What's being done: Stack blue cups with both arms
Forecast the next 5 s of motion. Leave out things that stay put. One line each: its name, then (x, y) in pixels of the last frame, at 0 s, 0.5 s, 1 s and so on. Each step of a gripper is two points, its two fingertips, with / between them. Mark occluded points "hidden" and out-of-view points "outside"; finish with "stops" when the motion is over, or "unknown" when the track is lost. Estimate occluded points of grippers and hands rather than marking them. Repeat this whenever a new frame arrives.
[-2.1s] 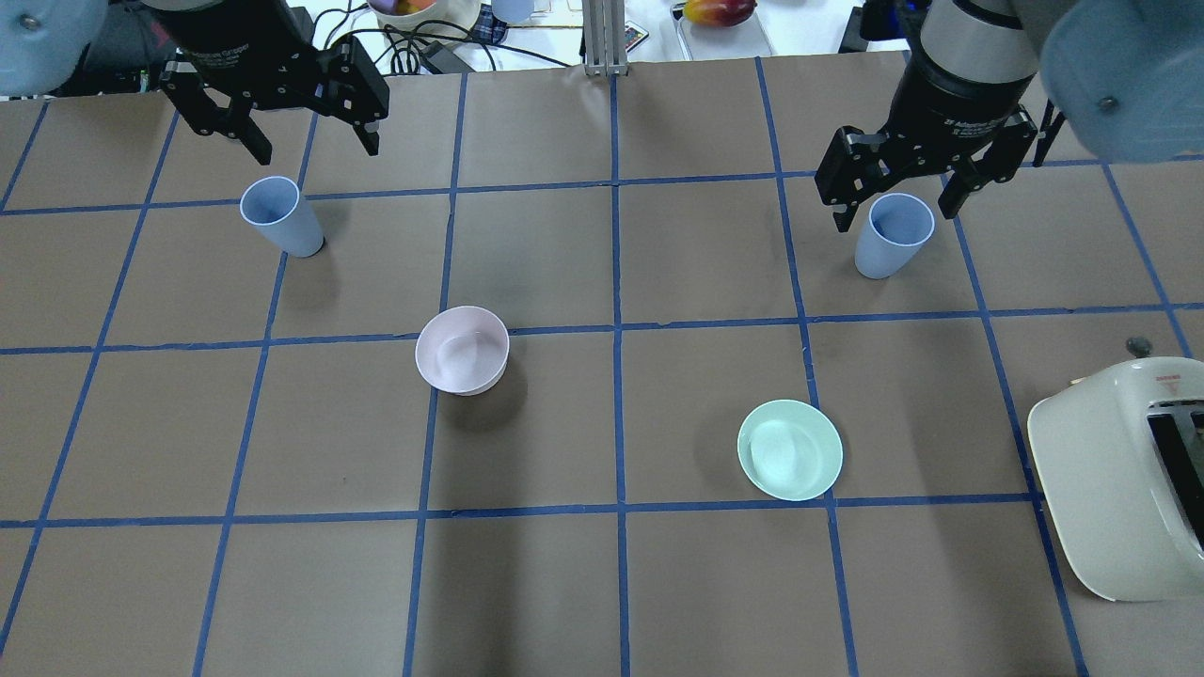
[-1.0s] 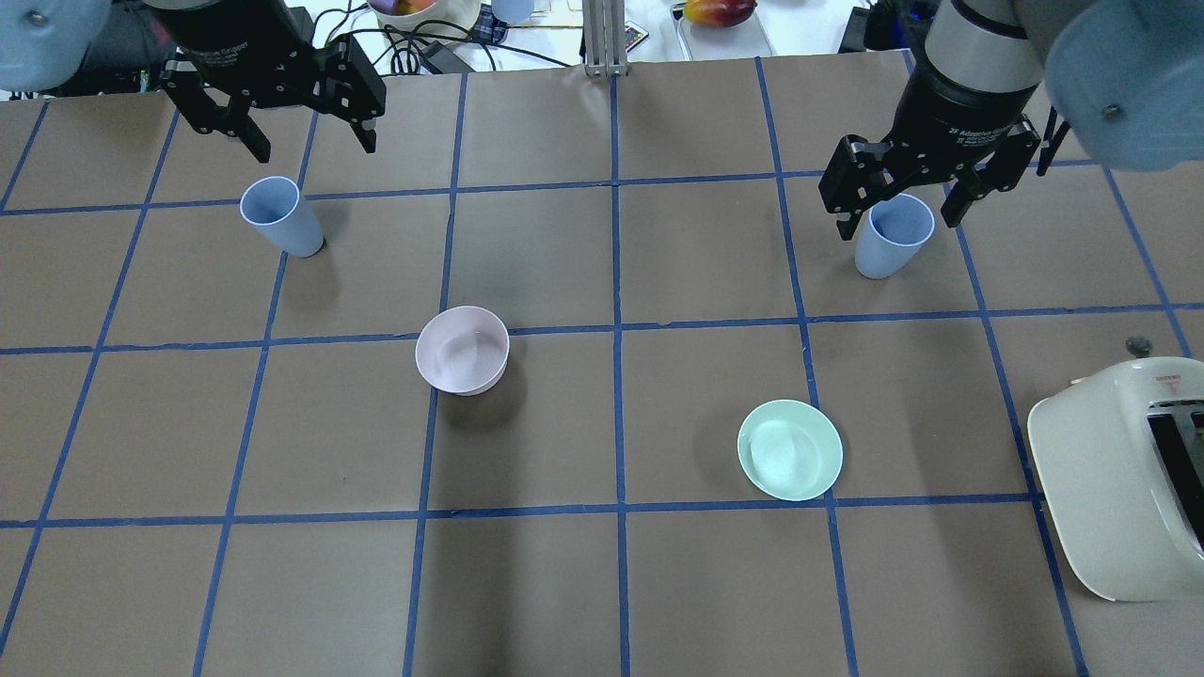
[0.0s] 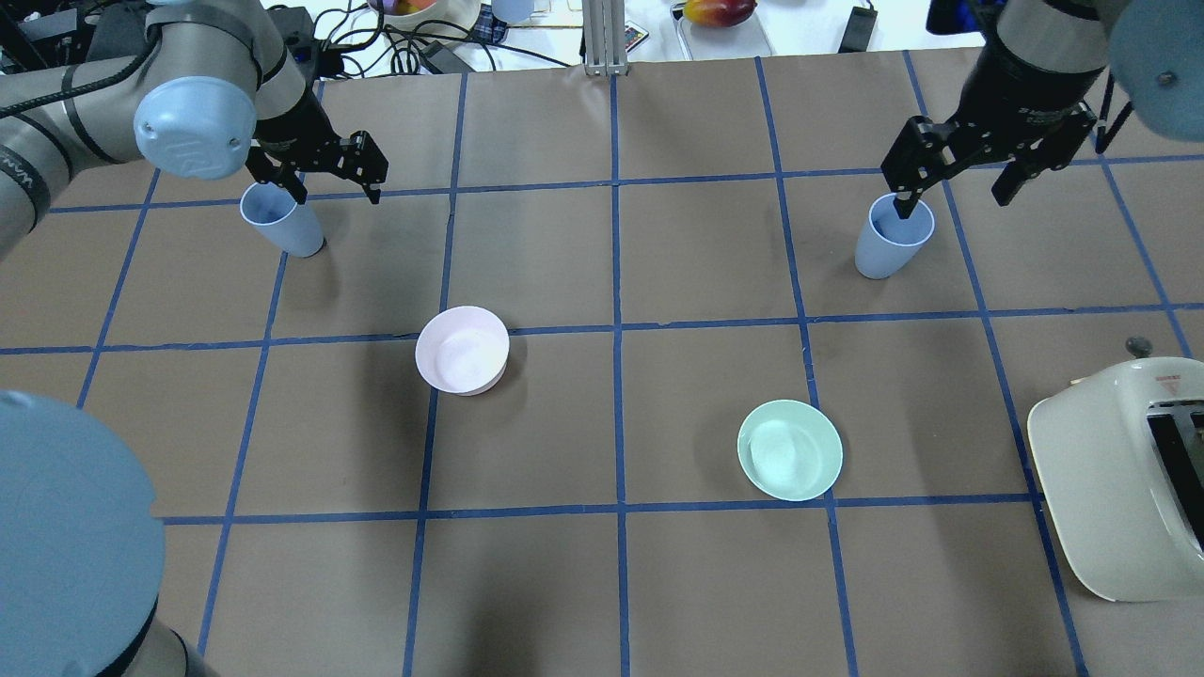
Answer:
blue cup: (282, 216) (282, 216) (282, 217) (286, 225) (284, 213) (376, 189) (517, 216) (560, 222) (587, 224) (611, 226) (610, 238)
blue cup: (894, 235) (894, 235) (894, 235) (894, 235) (894, 235) (895, 237) (908, 204) (905, 198) (898, 196) stops
robot's left gripper: (306, 199)/(373, 198) (271, 212)/(334, 210) (284, 217)/(332, 215) (307, 216)/(310, 216) (309, 194)/(311, 194) (398, 173)/(401, 173) (542, 199)/(545, 199) (626, 230)/(629, 230) (646, 213)/(649, 212) (634, 218)/(637, 217) (634, 229)/(637, 229)
robot's right gripper: (901, 211)/(991, 200) (924, 172)/(1001, 164) (903, 195)/(971, 187) (896, 214)/(962, 206) (893, 231)/(951, 223) (917, 235)/(926, 234) (935, 200)/(939, 199) (924, 184)/(927, 183) stops

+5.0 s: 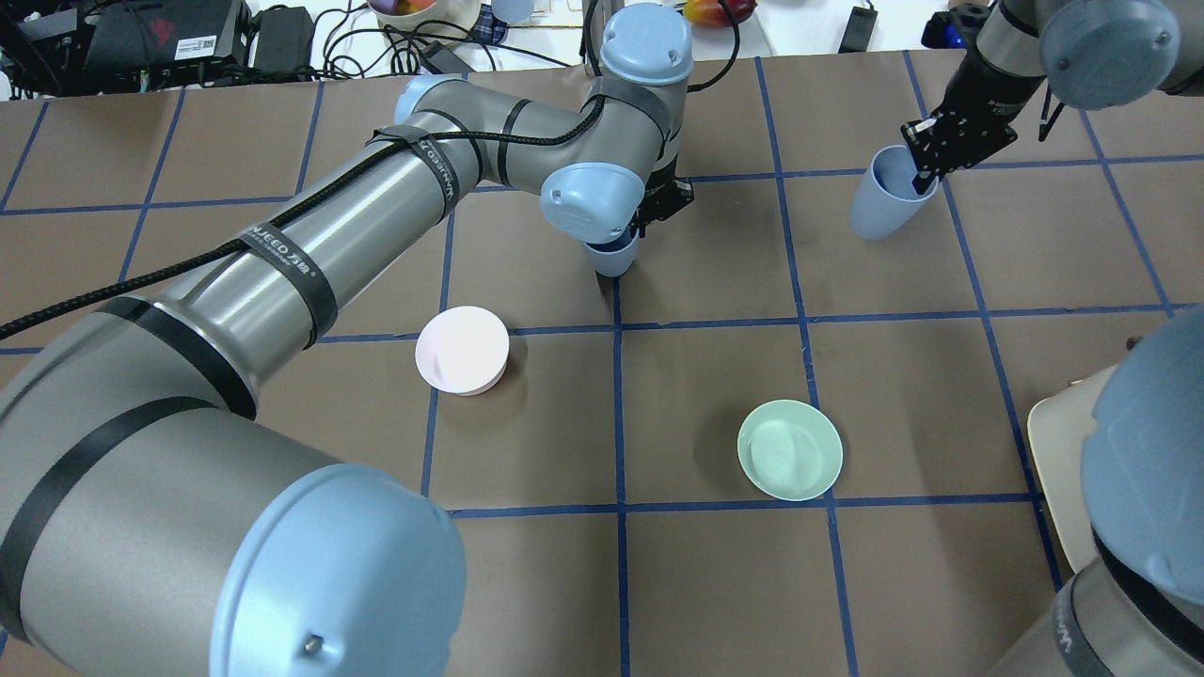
blue cup: (892, 192) (891, 191) (890, 190) (890, 190) (882, 187) (785, 174) (675, 169) (641, 183) (623, 197) (623, 211) (619, 219)
robot's left gripper: (635, 230)/(637, 230) (638, 237)/(641, 236) (640, 241)/(643, 240) (631, 242)/(653, 239) (571, 184)/(641, 173) (456, 122)/(536, 117) (390, 149)/(482, 147) (367, 232)/(459, 232) (317, 203)/(410, 202) (302, 206)/(396, 205) (300, 205)/(394, 204)
robot's right gripper: (919, 189)/(923, 189) (919, 187)/(923, 187) (919, 187)/(922, 186) (918, 186)/(921, 186) (903, 182)/(907, 182) (785, 164)/(789, 165) (681, 185)/(685, 186) (656, 196)/(660, 197) (652, 200)/(656, 201) (652, 204)/(656, 206) (628, 190)/(683, 209)

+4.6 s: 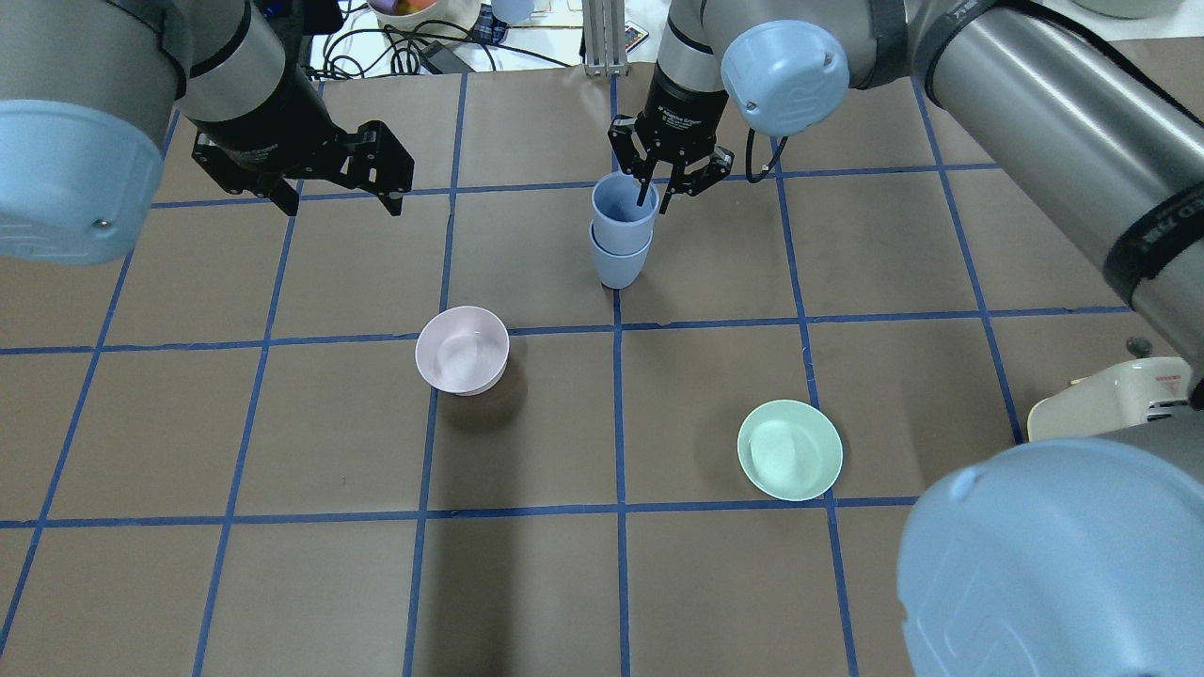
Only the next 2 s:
robot's right gripper: (650, 204)/(658, 207) (631, 181)/(693, 203) (722, 162)/(802, 164) (818, 203)/(908, 199) (833, 215)/(928, 213)

